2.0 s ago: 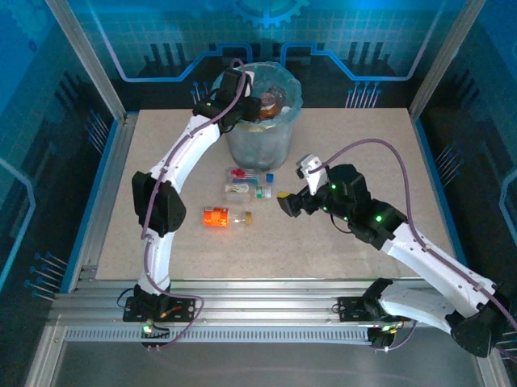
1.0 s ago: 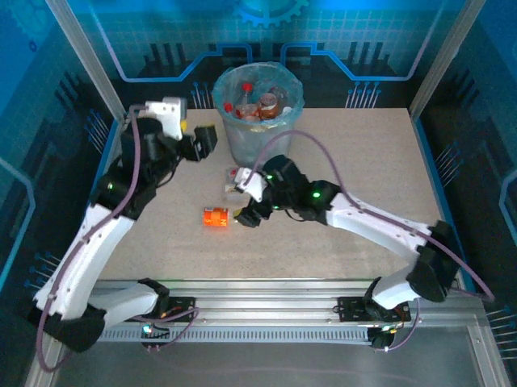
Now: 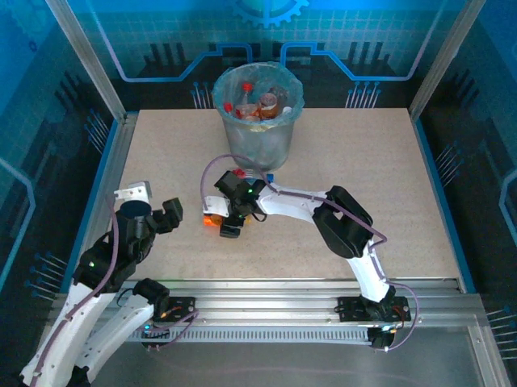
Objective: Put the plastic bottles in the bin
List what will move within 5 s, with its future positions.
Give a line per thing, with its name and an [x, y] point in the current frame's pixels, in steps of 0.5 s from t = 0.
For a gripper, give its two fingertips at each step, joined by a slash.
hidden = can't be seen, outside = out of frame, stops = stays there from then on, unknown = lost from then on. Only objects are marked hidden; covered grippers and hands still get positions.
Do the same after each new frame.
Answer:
orange-label plastic bottle: [225, 217] [225, 219] [232, 199] [247, 181] [248, 181] [249, 174] [252, 135] [256, 96] [256, 72] [244, 103] [244, 103]
robot's left gripper: [146, 206]/[173, 200] [142, 200]/[172, 195] [164, 163]/[195, 166] [224, 157]/[243, 162] [233, 162]/[247, 166] [237, 165]/[247, 168] [206, 124]/[222, 127] [233, 68]/[250, 67] [243, 58]/[260, 57] [236, 69]/[256, 66] [240, 72]/[255, 70]
robot's right gripper: [224, 231]/[227, 208] [227, 230]/[228, 215] [238, 201]/[243, 187] [247, 193]/[251, 178] [248, 194]/[252, 180] [249, 194]/[254, 177] [271, 176]/[293, 153] [289, 146]/[312, 136] [289, 137]/[312, 128] [288, 138]/[310, 129] [283, 140]/[305, 132]

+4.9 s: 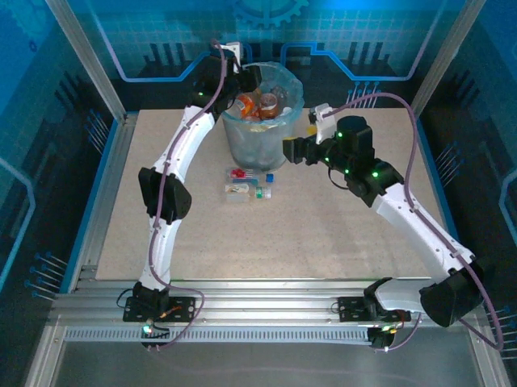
clear bottle with white and green cap: [246, 193] [246, 193] [246, 192] [245, 192] [244, 192] [243, 190] [242, 176] [244, 170] [243, 153] [240, 127] [249, 95]
robot's left gripper: [240, 73]/[255, 71] [234, 57]/[253, 57] [209, 142]/[229, 144] [196, 172]/[216, 172] [193, 173]/[214, 173] [188, 171]/[210, 170] [208, 158]/[231, 156] [213, 158]/[235, 155] [220, 156]/[233, 154] [217, 152]/[229, 149] [224, 78]/[241, 77]
robot's right gripper: [285, 140]/[307, 131] [263, 163]/[281, 149] [254, 195]/[266, 177] [254, 202]/[264, 185] [254, 207]/[262, 193] [255, 206]/[259, 197] [253, 192]/[258, 182] [257, 189]/[262, 178] [257, 188]/[262, 177] [258, 189]/[274, 165] [273, 160]/[299, 139]

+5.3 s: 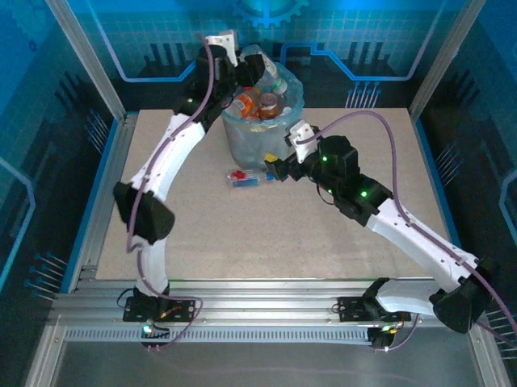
clear bottle with white and green cap: [265, 71] [263, 81] [262, 88] [264, 94] [267, 97] [269, 96] [269, 97] [269, 98] stops
robot's left gripper: [241, 60]/[257, 58] [238, 63]/[260, 57] [238, 59]/[255, 54] [253, 87]/[270, 85] [258, 96]/[275, 94] [258, 92]/[273, 91] [262, 112]/[278, 114] [252, 90]/[269, 91] [257, 101]/[272, 101] [225, 80]/[250, 82] [180, 145]/[207, 148]
robot's right gripper: [270, 154]/[297, 133] [279, 151]/[307, 131] [281, 153]/[308, 133] [278, 157]/[304, 137] [278, 157]/[303, 138] [276, 159]/[301, 141] [273, 161]/[296, 143] [272, 160]/[295, 142] [272, 160]/[295, 142] [262, 163]/[282, 143] [268, 189]/[278, 166]

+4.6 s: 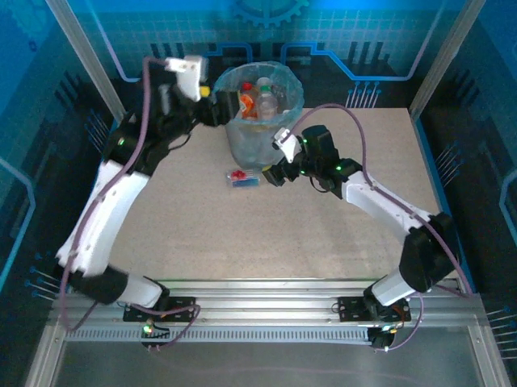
clear bottle with blue cap: [248, 178] [248, 178] [248, 178] [248, 176] [246, 173] [245, 170] [242, 167] [233, 181] [223, 135] [242, 75] [254, 64]
robot's left gripper: [209, 91]/[236, 94] [171, 148]/[200, 150] [160, 150]/[190, 150] [159, 150]/[190, 151] [159, 149]/[190, 150] [183, 151]/[212, 147] [210, 158]/[230, 150] [211, 164]/[220, 160] [195, 122]/[207, 118] [218, 50]/[232, 45] [232, 55]/[246, 49]
robot's right gripper: [265, 169]/[283, 149] [267, 192]/[275, 169] [266, 182]/[269, 163] [270, 187]/[271, 177] [270, 186]/[271, 179] [269, 181]/[271, 174] [264, 184]/[266, 177] [253, 198]/[256, 186] [258, 184]/[269, 160] [277, 179]/[291, 156] [276, 133]/[297, 116]

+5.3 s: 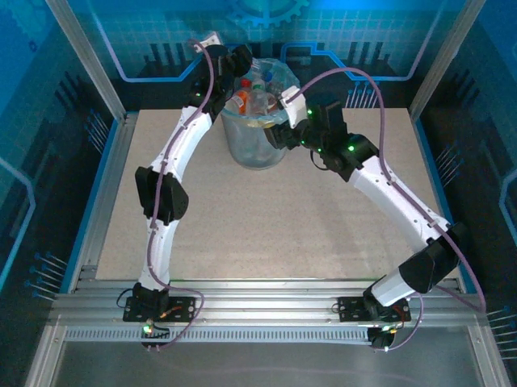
robot's left gripper: [228, 59]/[242, 50] [224, 66]/[241, 51] [212, 46]/[230, 34] [229, 78]/[244, 70] [230, 74]/[246, 67] [238, 57]/[252, 51] [241, 69]/[255, 63] [185, 49]/[211, 43] [166, 187]/[194, 185] [159, 192]/[187, 189] [164, 183]/[190, 181]
robot's right gripper: [269, 127]/[291, 113] [268, 130]/[288, 116] [267, 132]/[287, 118] [264, 139]/[283, 124] [264, 140]/[282, 125] [266, 140]/[284, 126] [268, 143]/[286, 129] [307, 136]/[332, 125] [344, 192]/[369, 191] [336, 189]/[358, 185] [332, 179]/[359, 175]

